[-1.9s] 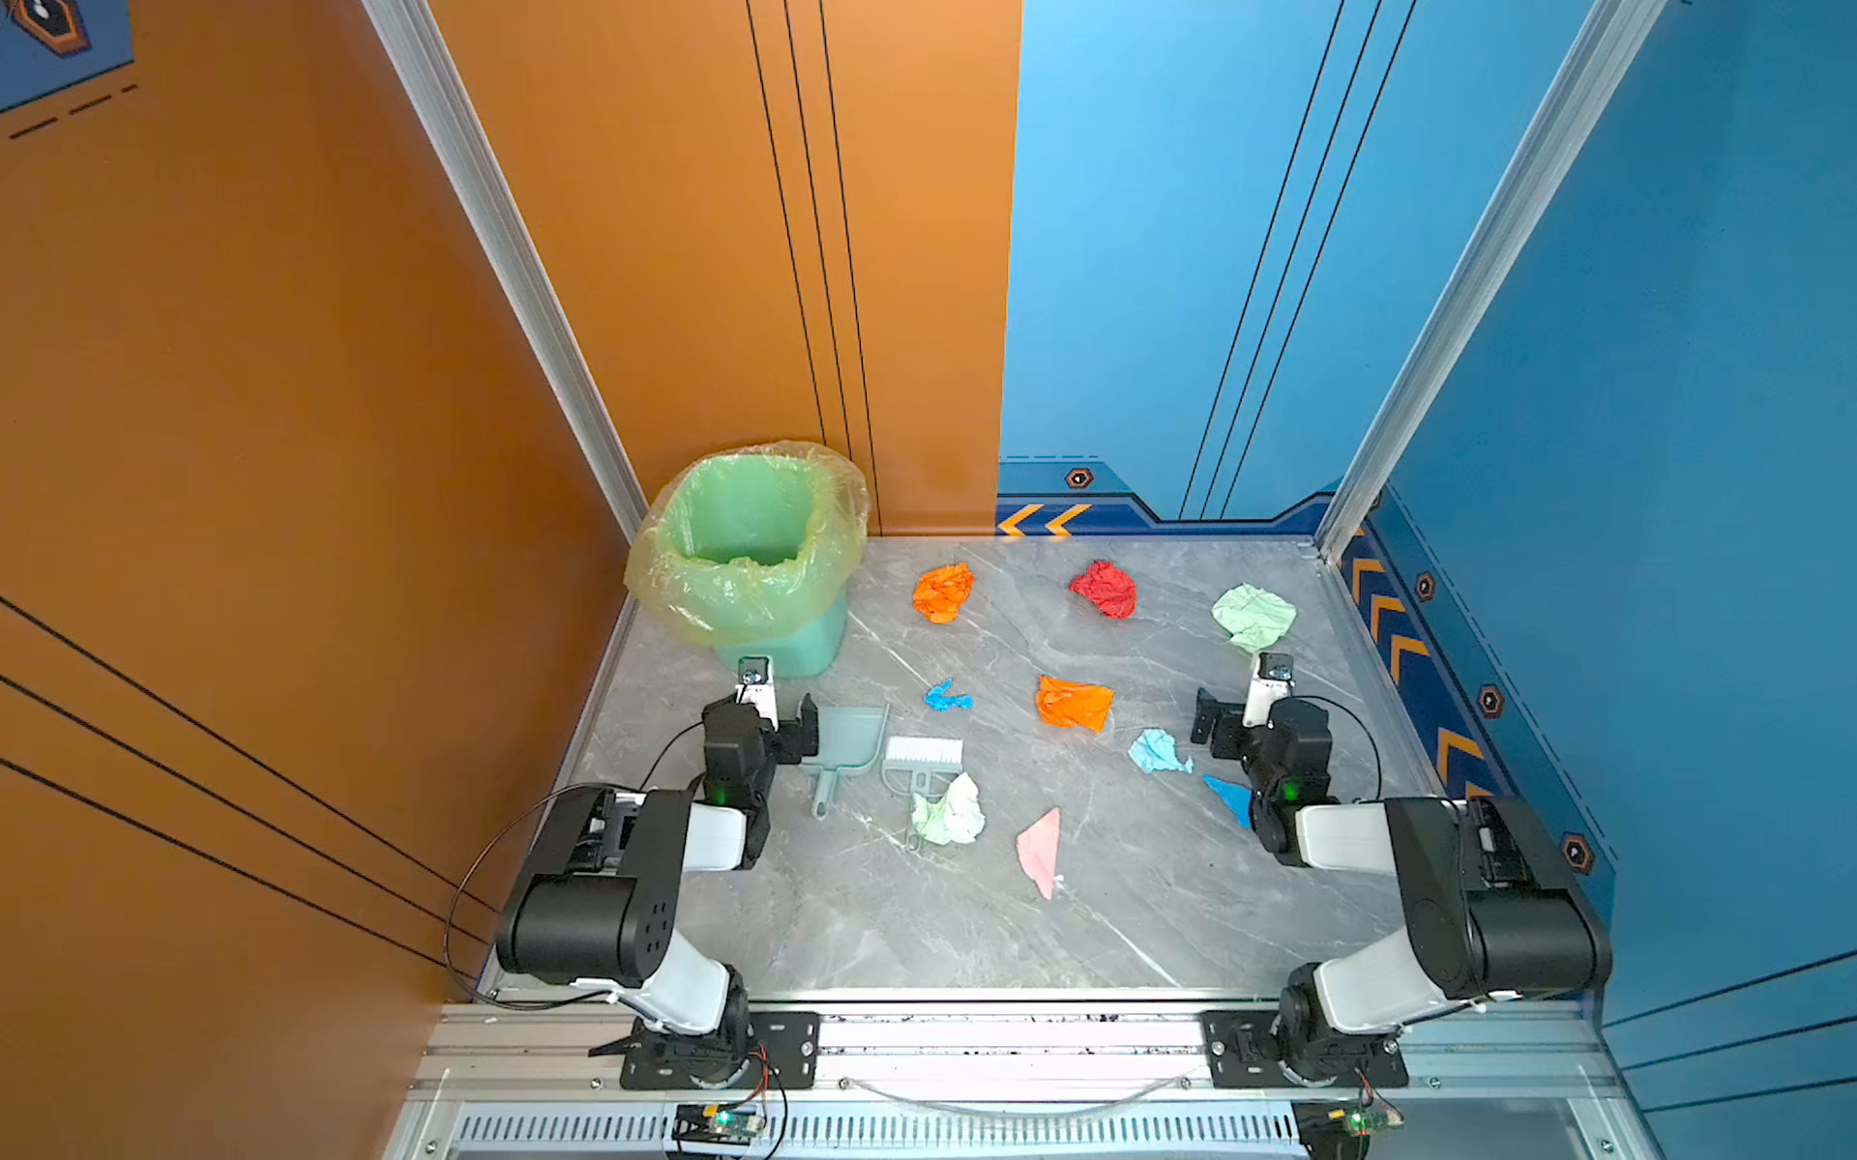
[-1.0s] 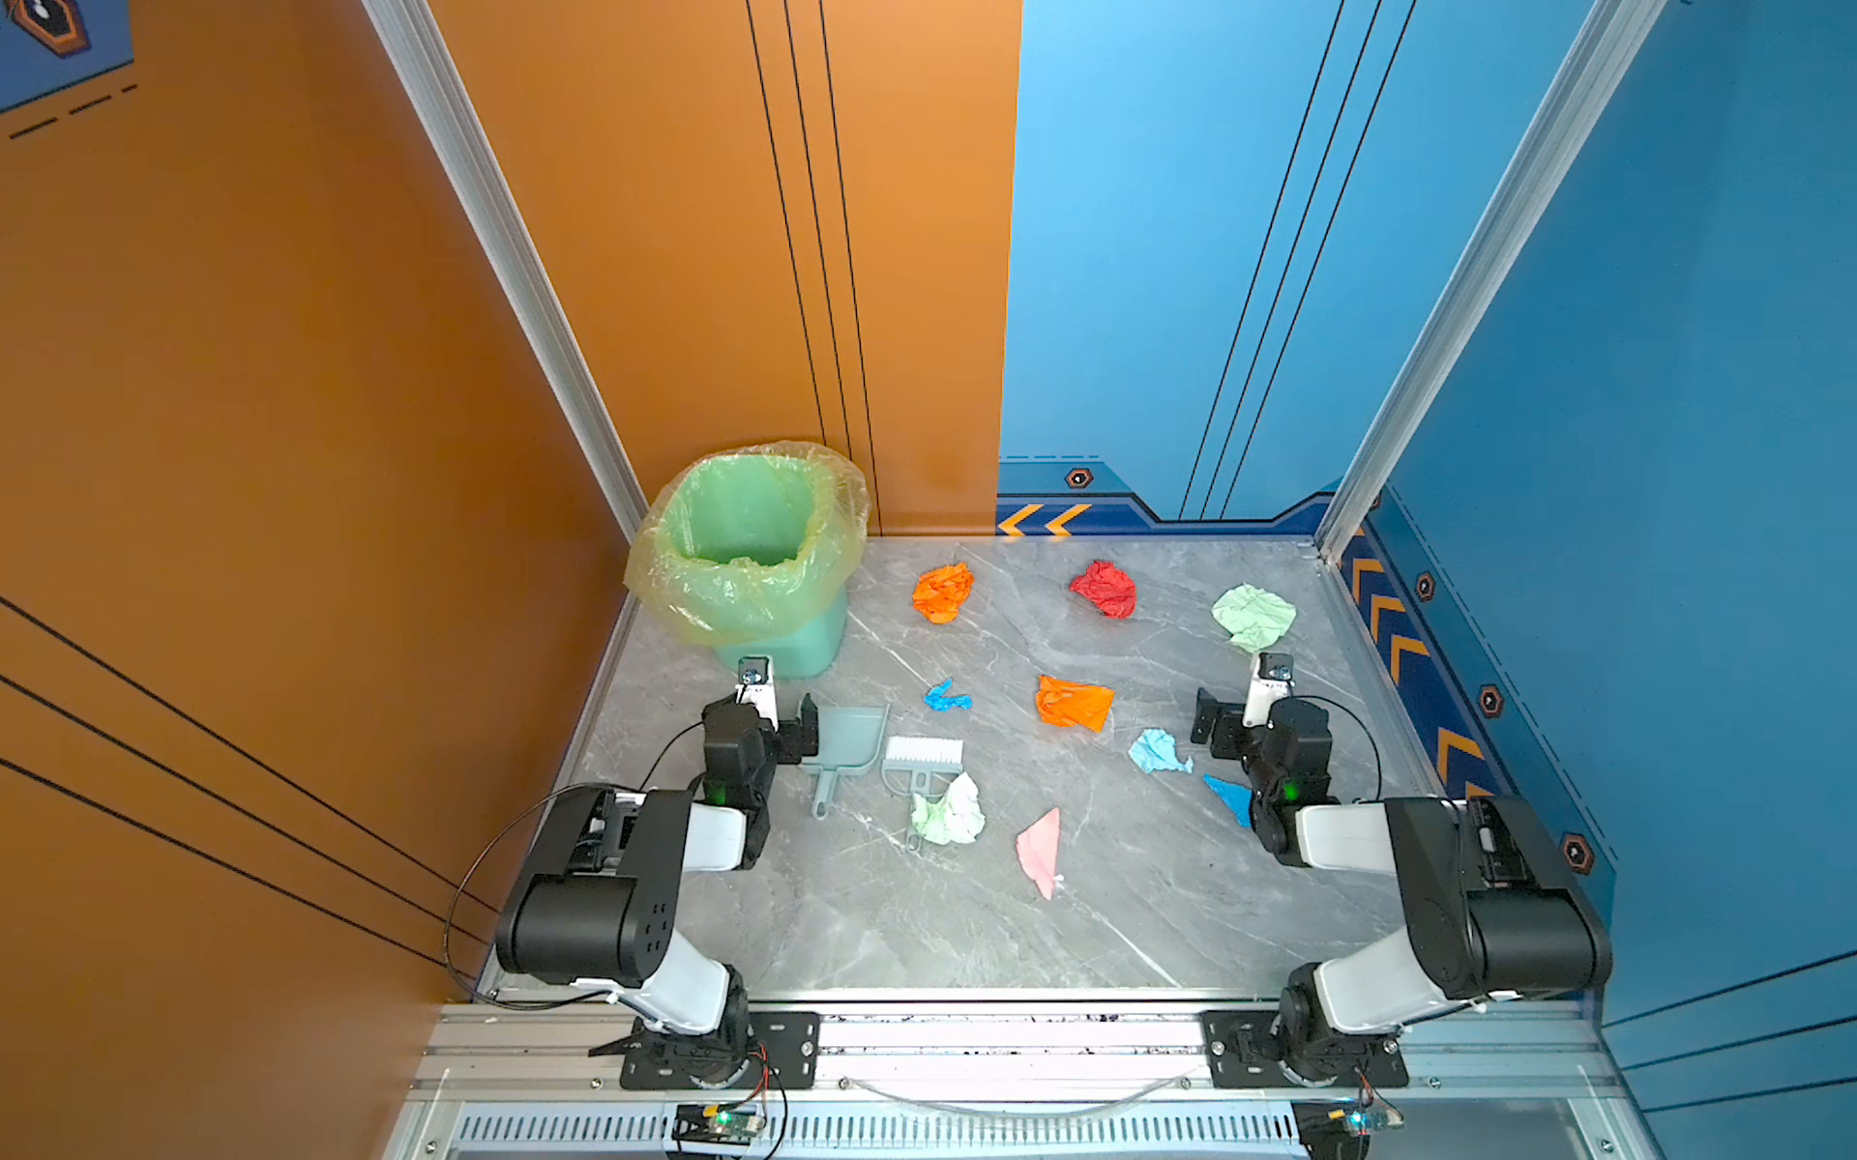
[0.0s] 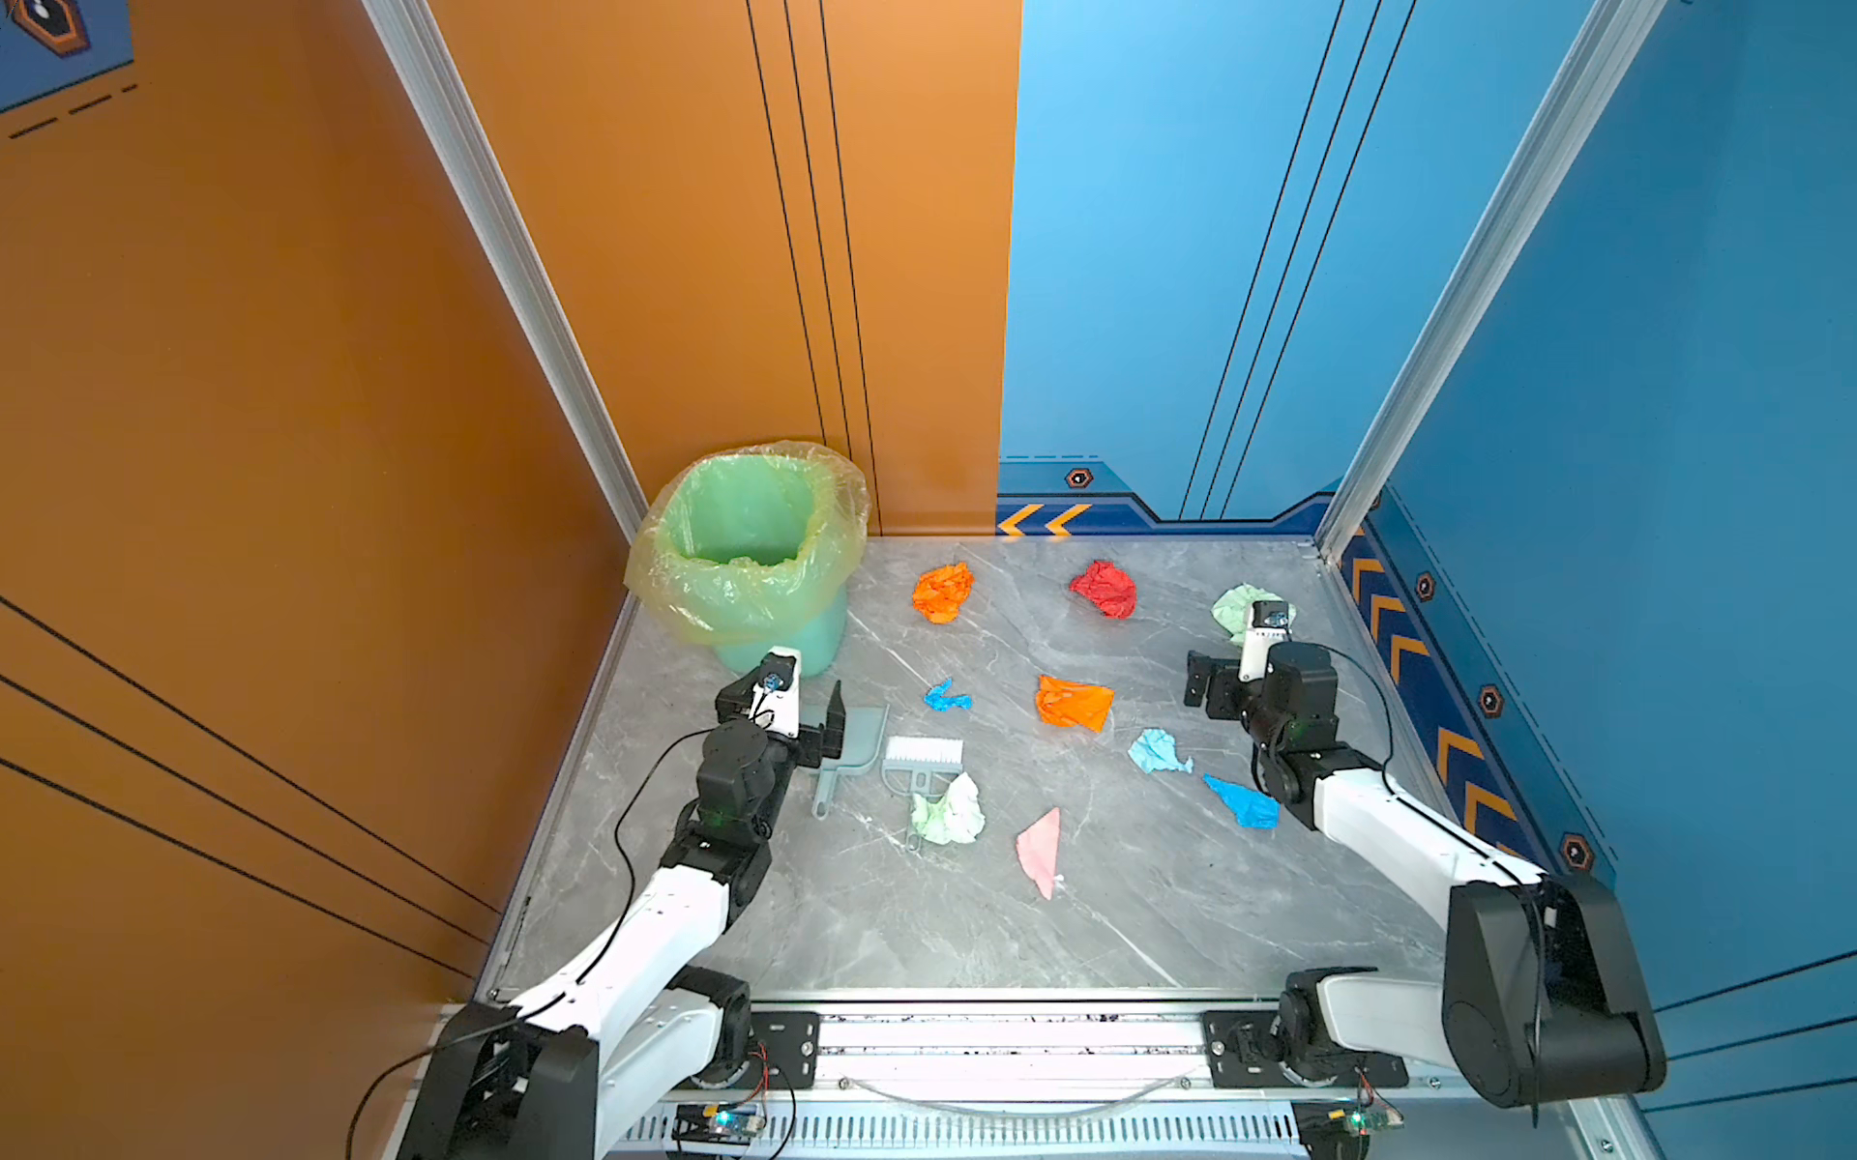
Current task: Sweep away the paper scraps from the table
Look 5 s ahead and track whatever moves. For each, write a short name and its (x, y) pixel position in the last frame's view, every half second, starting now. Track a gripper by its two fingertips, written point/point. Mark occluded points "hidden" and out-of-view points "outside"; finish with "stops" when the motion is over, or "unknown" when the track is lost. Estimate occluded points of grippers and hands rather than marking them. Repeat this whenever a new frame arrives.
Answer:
light green paper scrap: (946, 812) (946, 812) (946, 812) (946, 812) (946, 817) (979, 812) (992, 812) hidden hidden hidden (1042, 786)
robot's left gripper: (762, 673)/(837, 686) (800, 713)/(874, 728) (792, 758)/(864, 757) (788, 764)/(861, 761) (790, 763)/(862, 760) (795, 750)/(869, 748) (813, 752)/(885, 756) stops
robot's right gripper: (1191, 656)/(1265, 659) (1096, 685)/(1162, 666) (1010, 757)/(1069, 713) (939, 779)/(993, 726) (932, 792)/(982, 736) (987, 792)/(1037, 739) (1016, 740)/(1076, 696) (948, 816)/(994, 755) (969, 811)/(1018, 755) (994, 773)/(1048, 725) (919, 819)/(970, 761)

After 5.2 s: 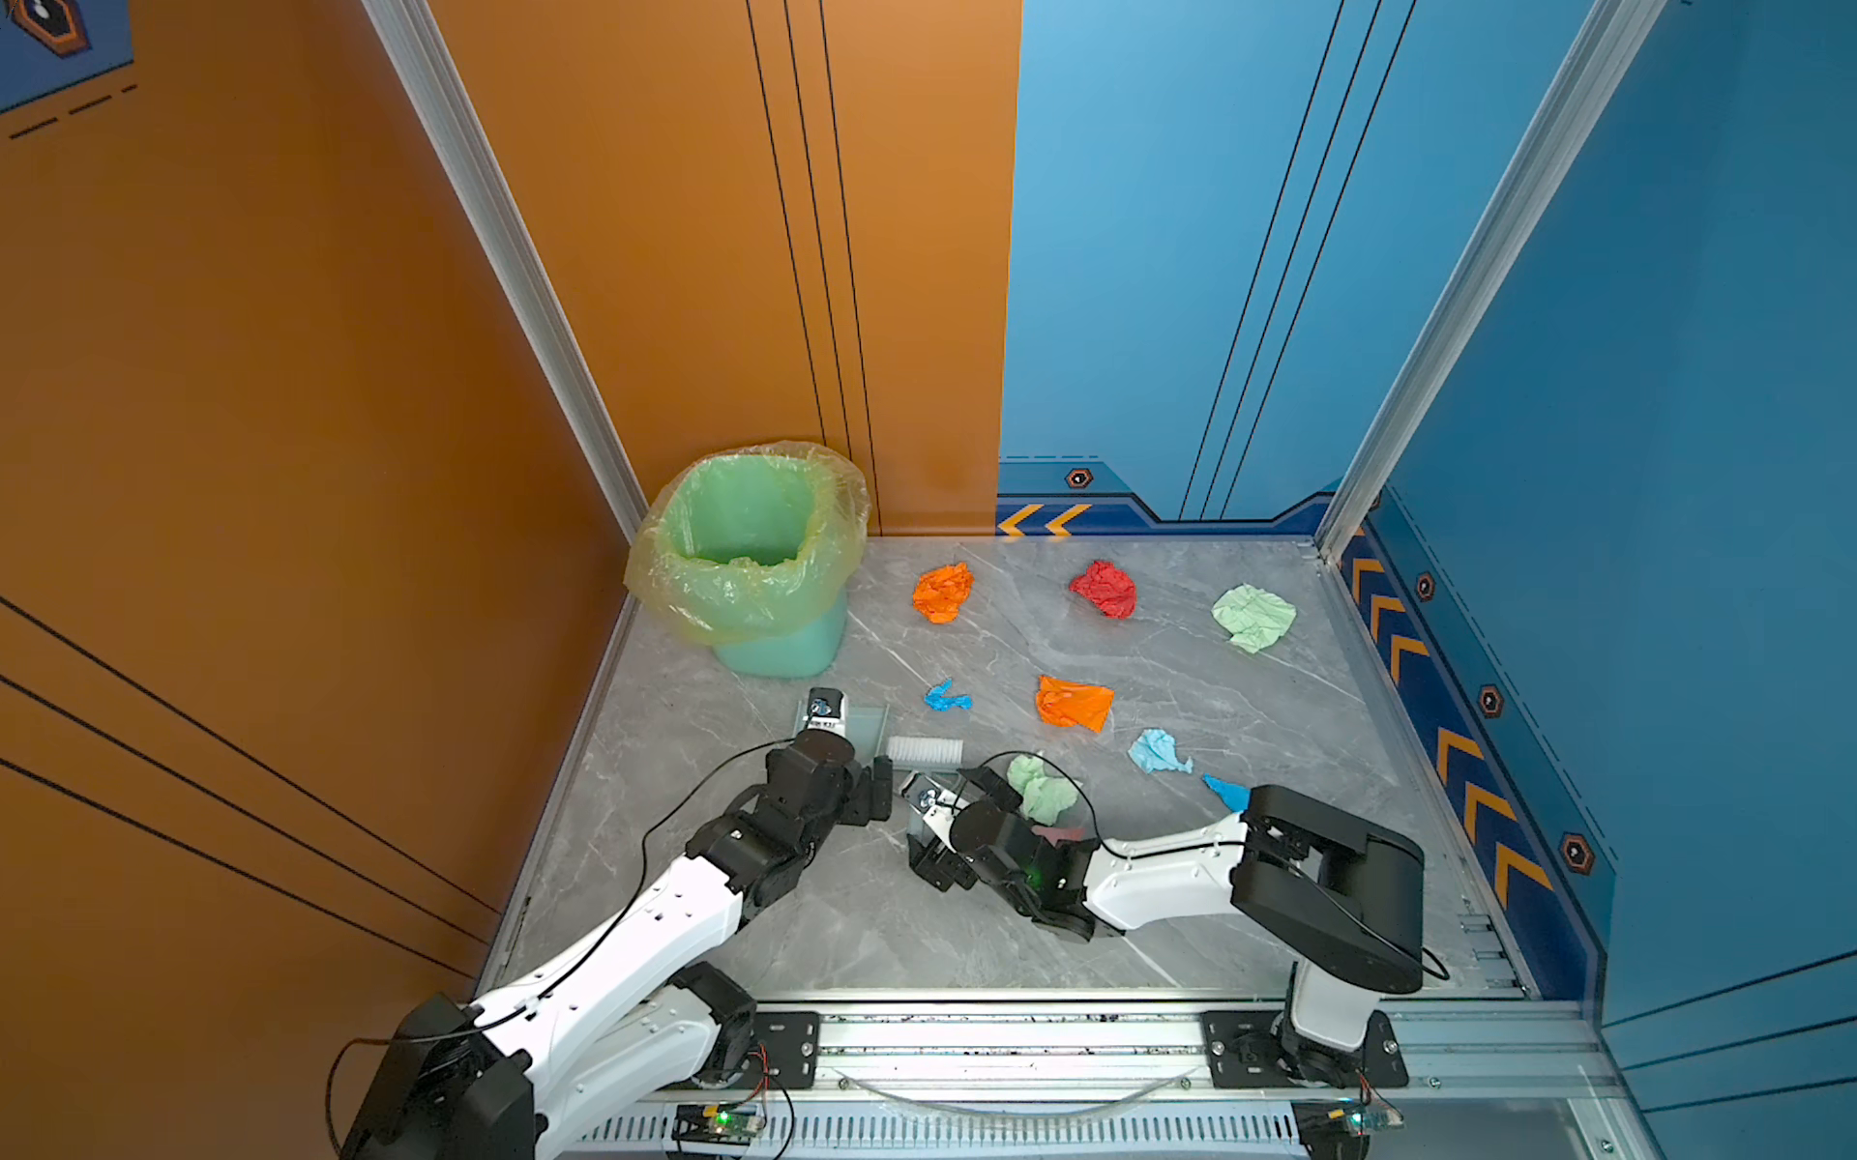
hand brush with white bristles: (923, 777) (923, 777) (924, 771) (927, 756) (931, 739) stops
robot's left gripper: (812, 756)/(885, 762) (800, 759)/(874, 764) (803, 760)/(877, 764) (805, 762)/(878, 767) (813, 763)/(885, 770) (862, 694)/(930, 716) (884, 695)/(944, 733) (890, 702)/(946, 744) (885, 706)/(941, 747) (879, 722)/(934, 763) (873, 738)/(929, 777)
robot's right gripper: (912, 835)/(960, 775) (898, 849)/(945, 787) (907, 843)/(954, 783) (946, 809)/(997, 757) (989, 775)/(1040, 727) (1002, 740)/(1055, 690) (1019, 739)/(1073, 695) (998, 781)/(1049, 734) (983, 793)/(1033, 744) (997, 782)/(1049, 736) (1007, 744)/(1062, 705)

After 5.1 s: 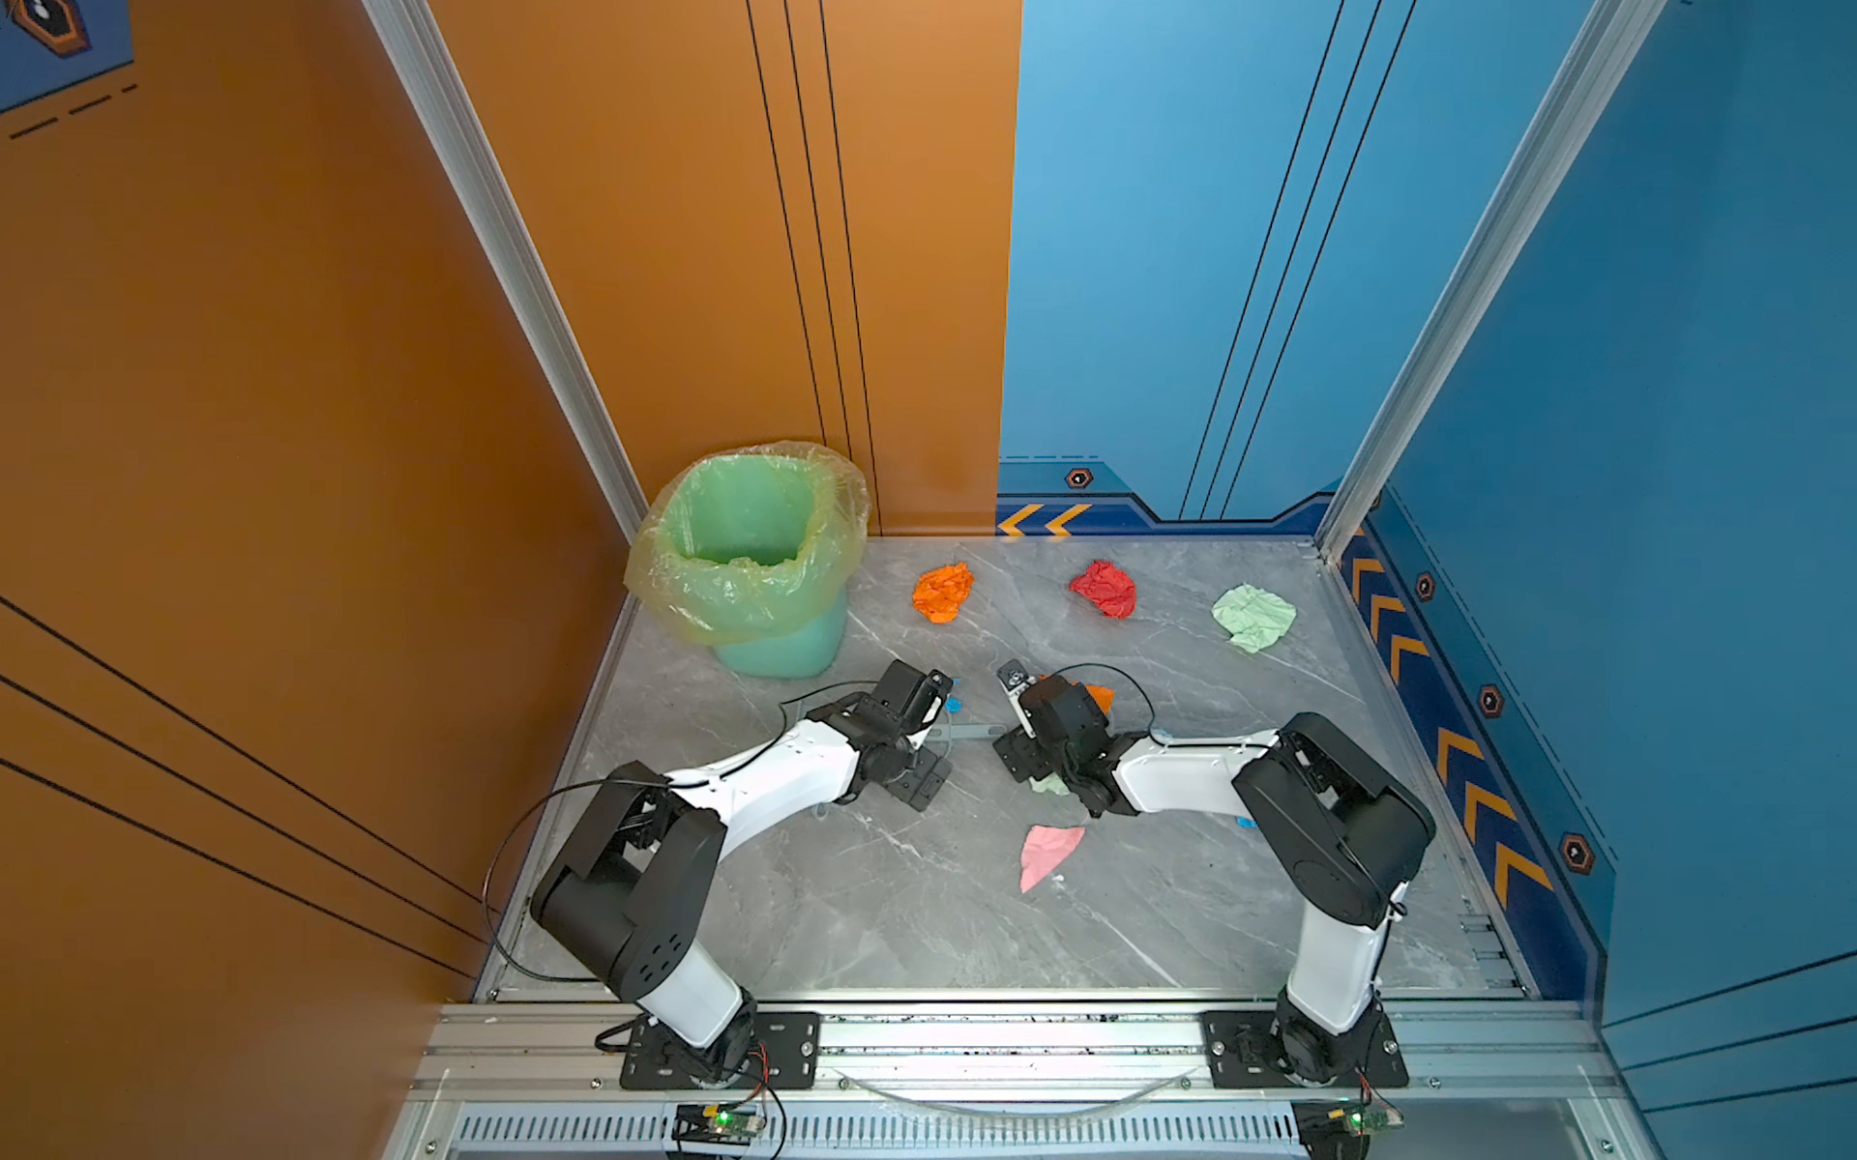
robot's left gripper: (874, 739)/(930, 779) (902, 696)/(949, 746) (914, 681)/(949, 736) (930, 703)/(946, 748) (928, 738)/(934, 763) (933, 730)/(937, 754) stops
robot's right gripper: (1007, 738)/(1062, 699) (1006, 702)/(1065, 664) (1027, 713)/(1084, 679) (1025, 715)/(1082, 683) (1026, 717)/(1083, 685) (1030, 724)/(1086, 693) (1042, 726)/(1100, 695) (1047, 723)/(1105, 693) stops

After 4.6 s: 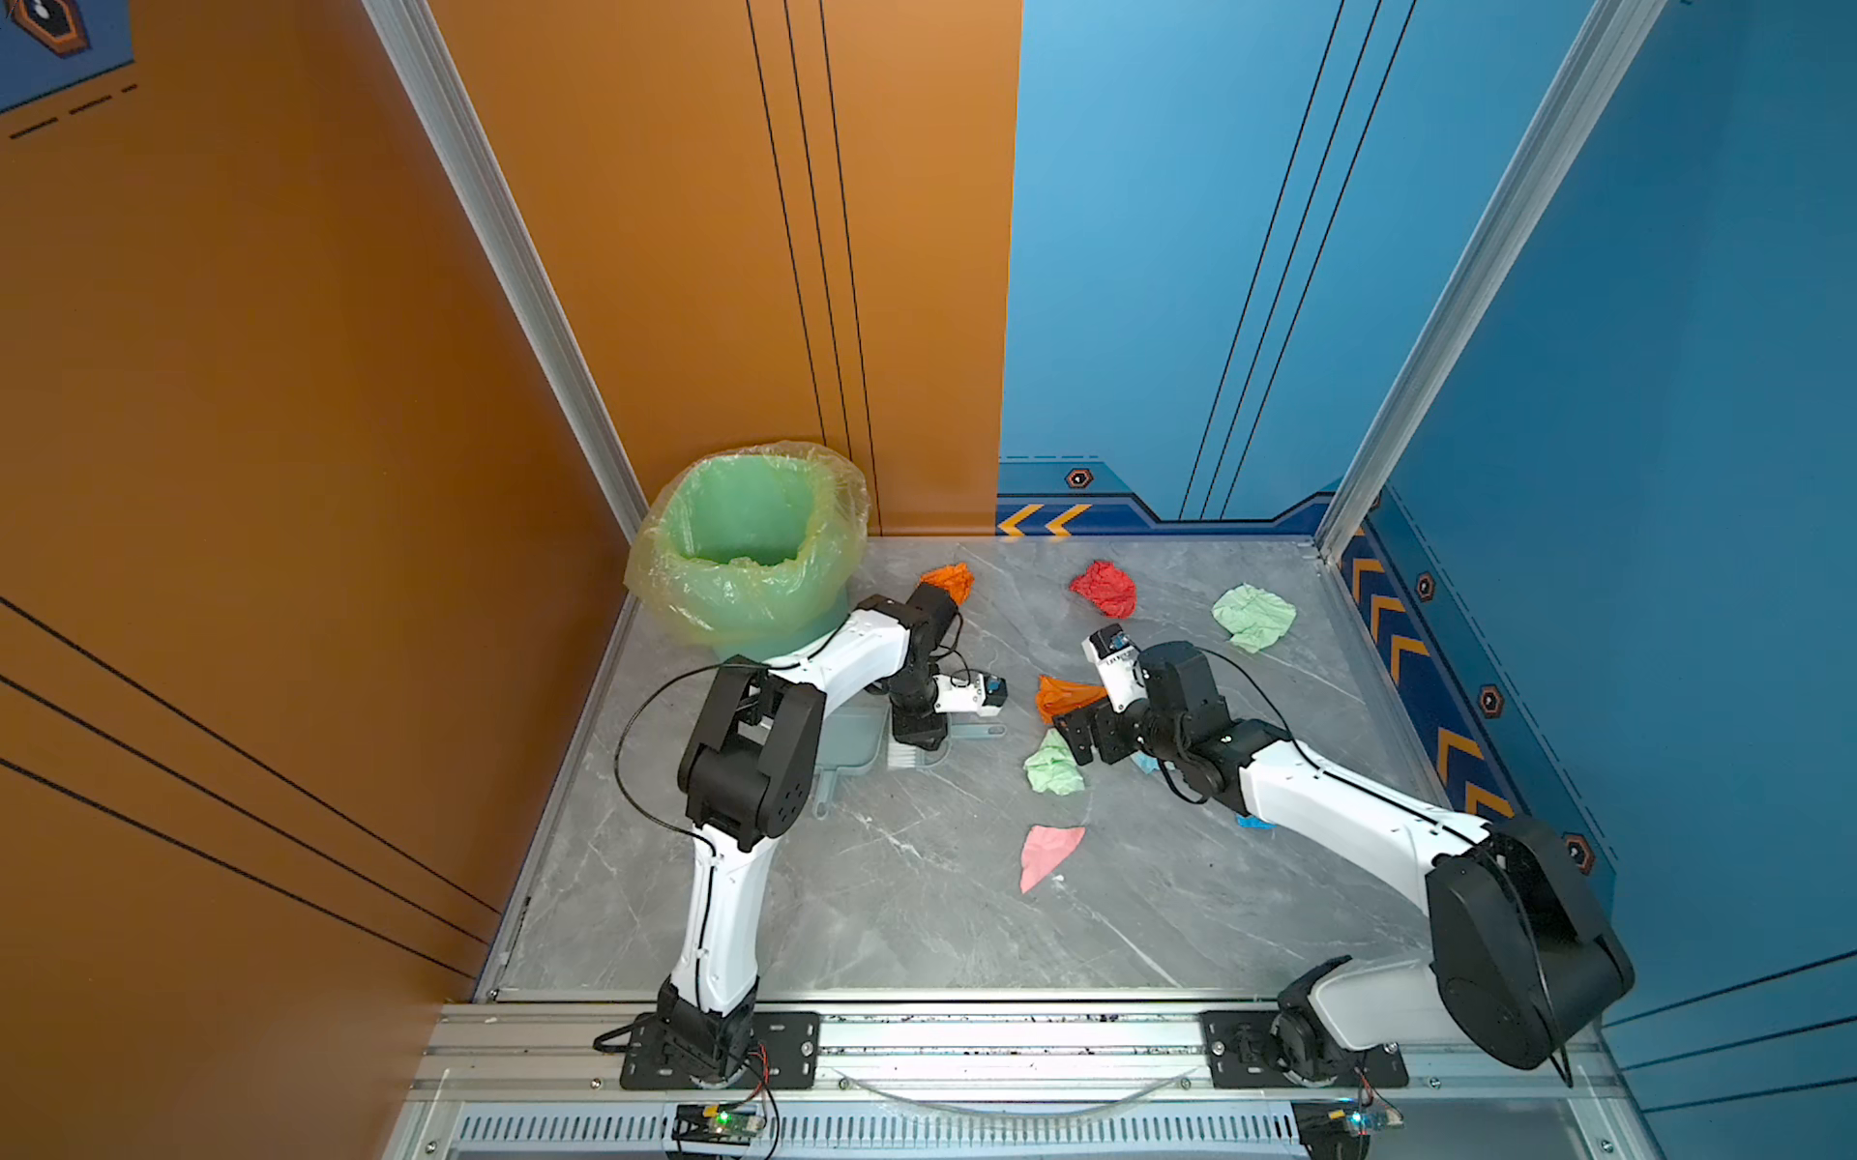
hand brush with white bristles: (934, 731) (934, 731) (934, 731) (934, 731) (934, 731) (938, 731) (945, 726) (955, 727) (964, 728) (973, 728) (982, 728)
robot's left gripper: (931, 725)/(933, 749) (934, 720)/(936, 744) (936, 721)/(938, 746) (936, 724)/(937, 746) (938, 728)/(939, 743) (941, 728)/(943, 742) (947, 715)/(949, 729) (959, 716)/(960, 730) (981, 717)/(982, 730) stops
robot's right gripper: (1056, 721)/(1115, 693) (1060, 725)/(1119, 698) (1067, 724)/(1127, 697) (1071, 720)/(1130, 694) (1073, 716)/(1133, 689) (1076, 722)/(1129, 689) (1060, 744)/(1093, 702) (1048, 719)/(1071, 668) (1030, 731)/(1044, 680) (1017, 734)/(1025, 686) (1009, 738)/(1013, 693)

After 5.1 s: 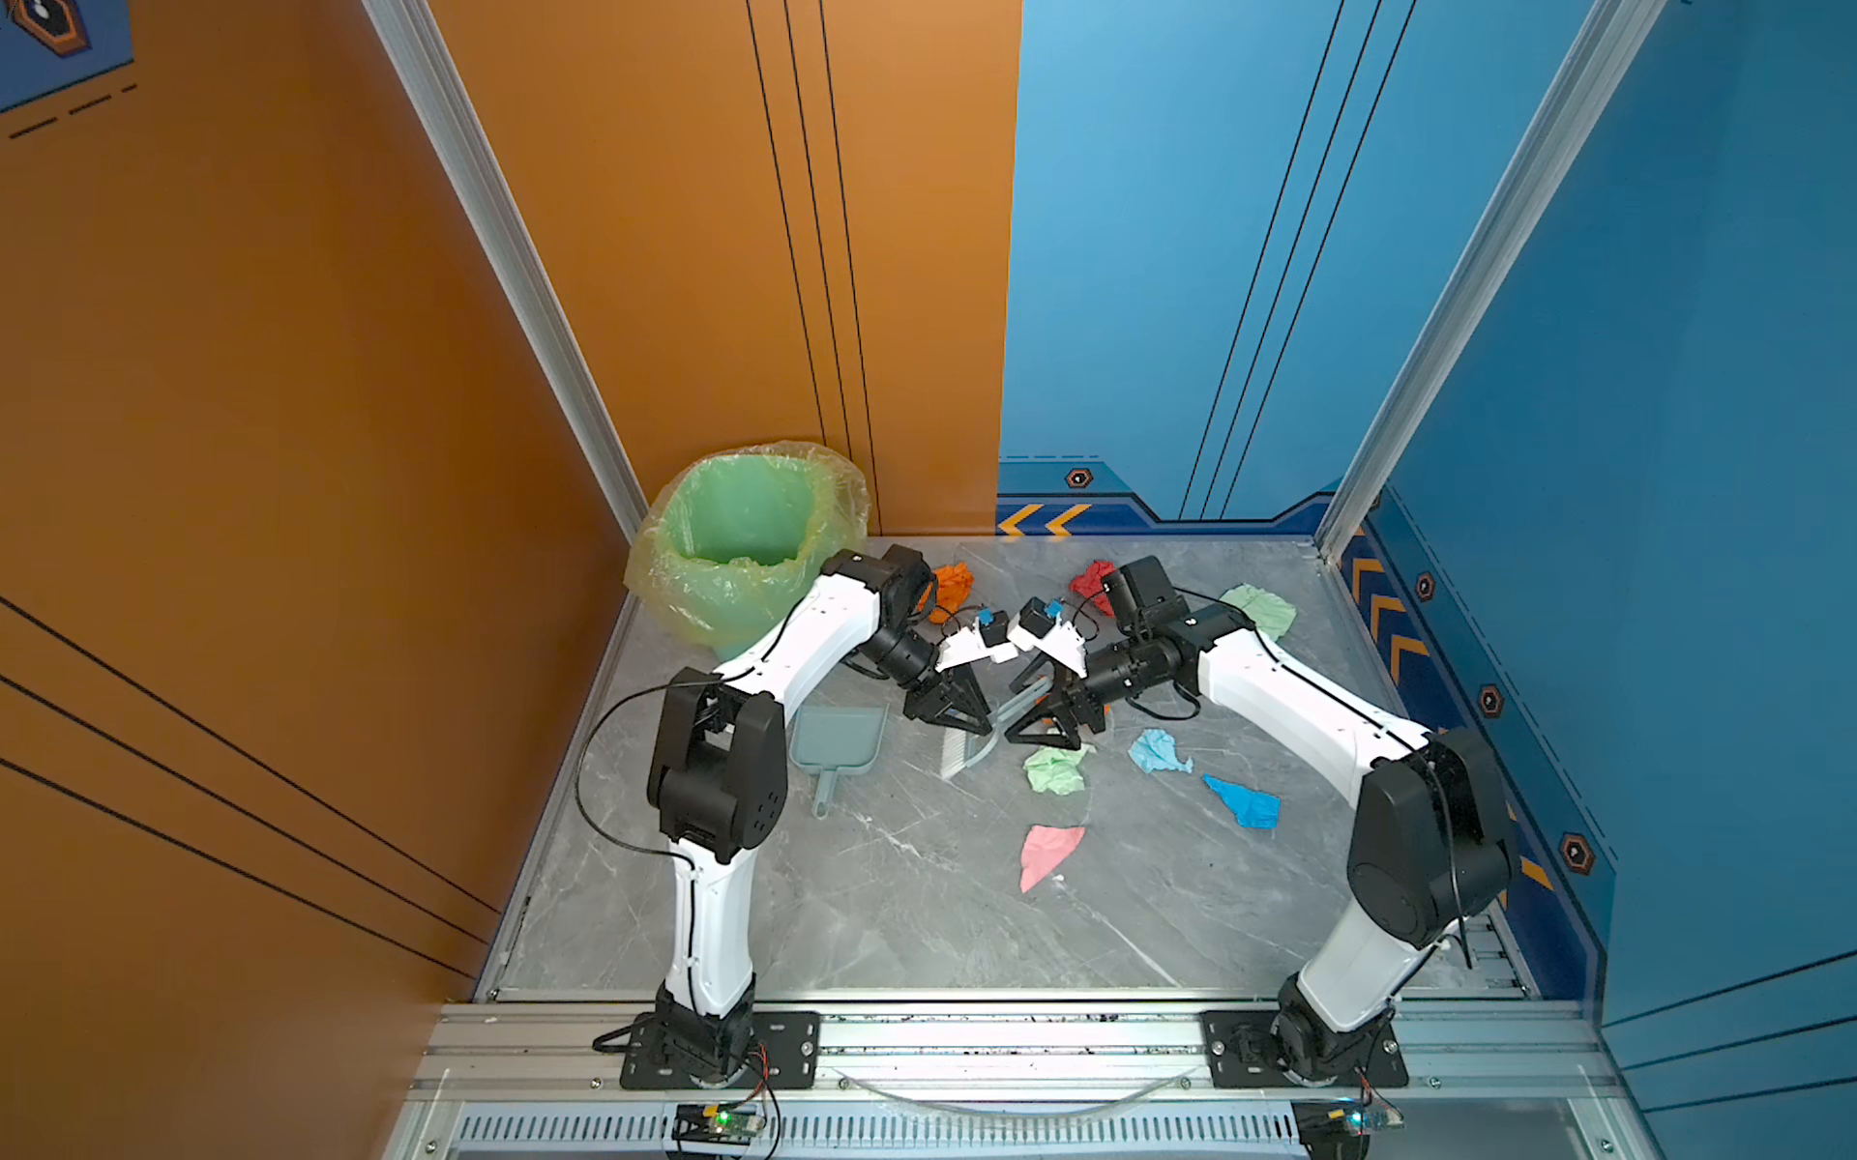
robot's left gripper: (989, 719)/(988, 731) (987, 722)/(987, 733) (988, 717)/(988, 729) (988, 719)/(989, 730) (988, 724)/(989, 735) (988, 726)/(988, 737) (988, 726)/(988, 737) (986, 717)/(988, 741) (972, 702)/(979, 744) (931, 692)/(954, 735) (856, 701)/(911, 740)
robot's right gripper: (1008, 738)/(1012, 693) (1006, 735)/(1009, 695) (997, 744)/(999, 704) (998, 738)/(999, 706) (999, 730)/(1000, 710) (998, 724)/(999, 713) (999, 722)/(999, 712) (1000, 721)/(1001, 711) (1008, 720)/(1009, 710) (1021, 728)/(1023, 719) (1034, 728)/(1038, 720)

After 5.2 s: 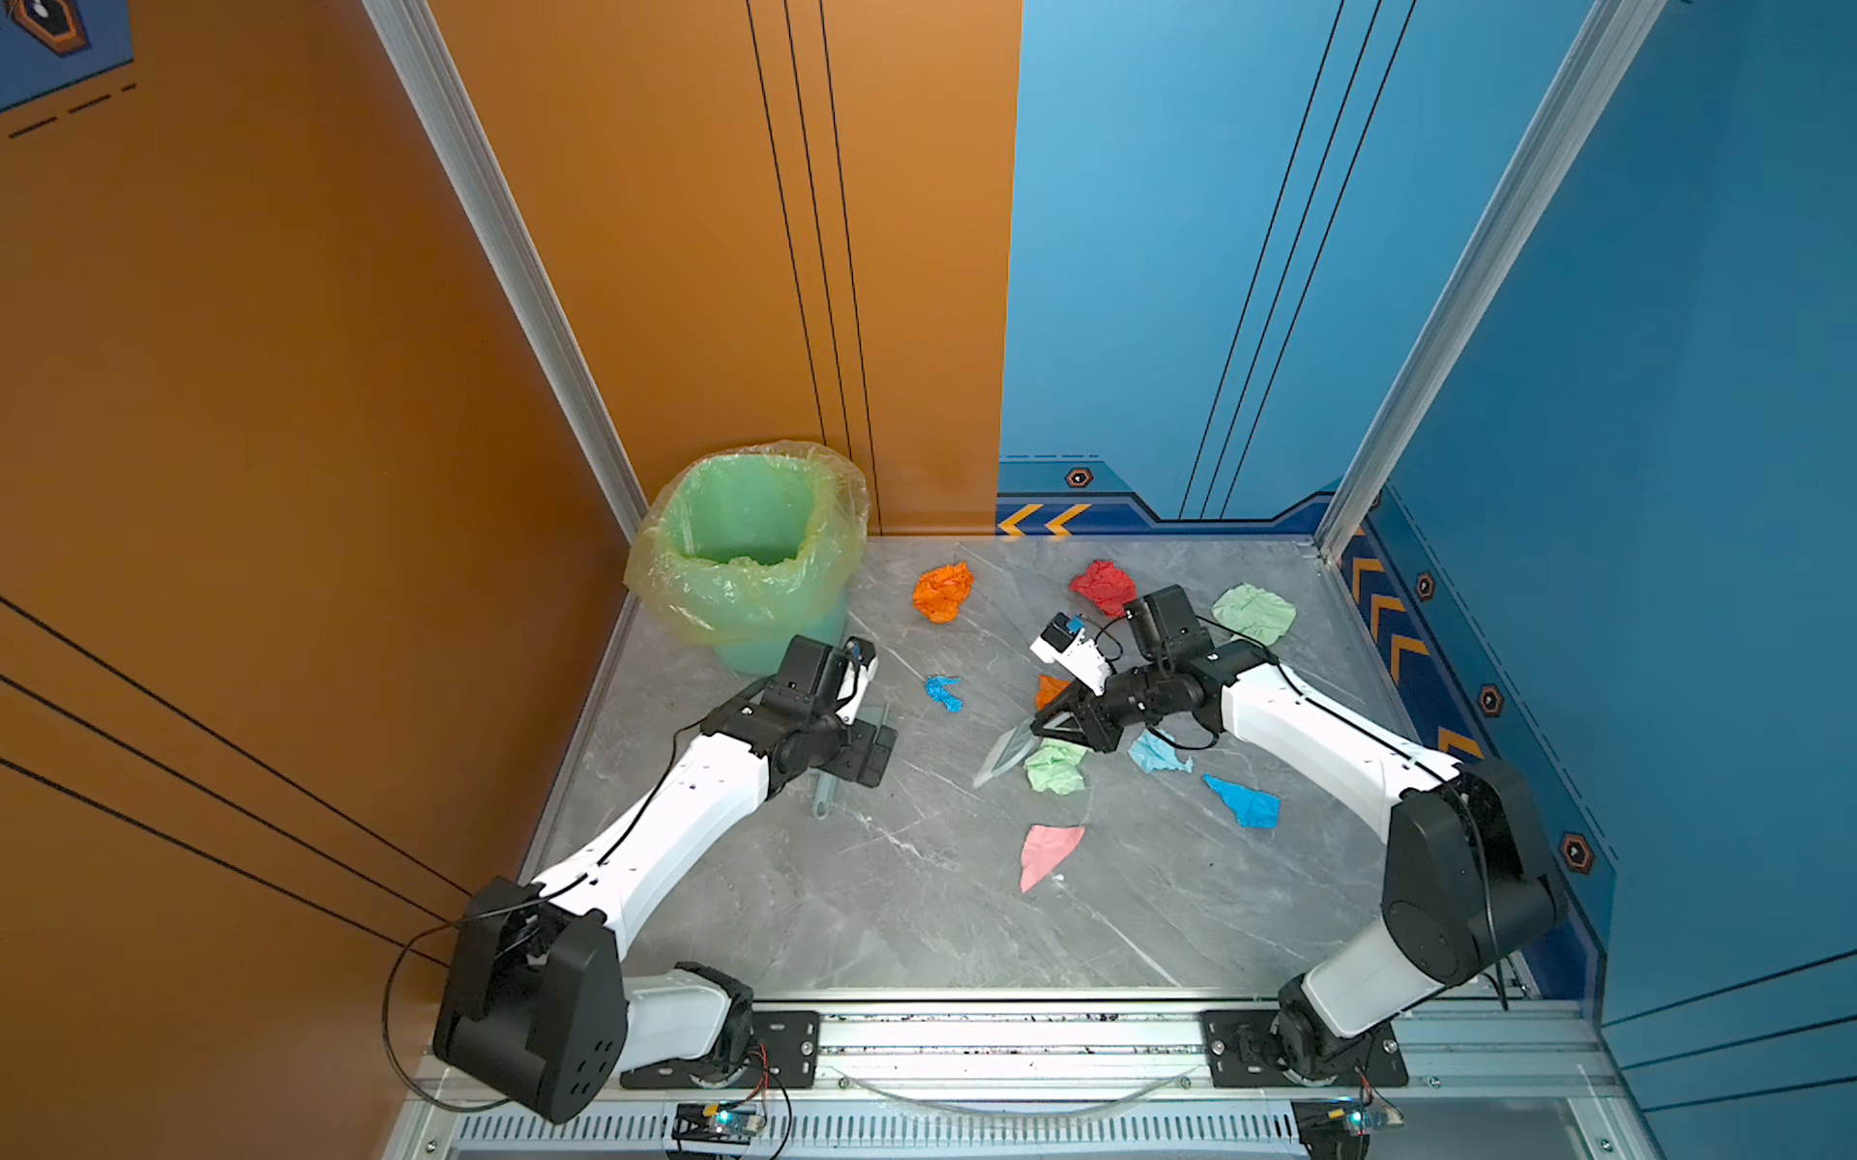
hand brush with white bristles: (1013, 742) (1010, 734) (1007, 728) (1007, 728) (1007, 728) (1007, 728) (1007, 728) (1007, 728) (1011, 732) (1026, 735) (1049, 720)
grey-green dustpan: (836, 751) (836, 751) (836, 751) (836, 751) (836, 751) (836, 751) (836, 750) (837, 746) (850, 740) (884, 734) (918, 734)
robot's left gripper: (821, 726)/(887, 751) (792, 782)/(864, 781) (793, 789)/(865, 783) (801, 792)/(867, 786) (807, 786)/(870, 780) (812, 785)/(863, 780) (817, 780)/(857, 777) (823, 777)/(853, 775) (838, 773)/(853, 772) (874, 771)/(888, 772) (895, 770)/(908, 773)
robot's right gripper: (1035, 729)/(1039, 722) (1031, 718)/(1036, 711) (1029, 714)/(1033, 707) (1028, 713)/(1033, 706) (1028, 713)/(1033, 705) (1028, 713)/(1033, 706) (1028, 714)/(1033, 707) (1028, 714)/(1033, 707) (1031, 725)/(1036, 718) (1043, 727)/(1047, 718) (1069, 712)/(1074, 703)

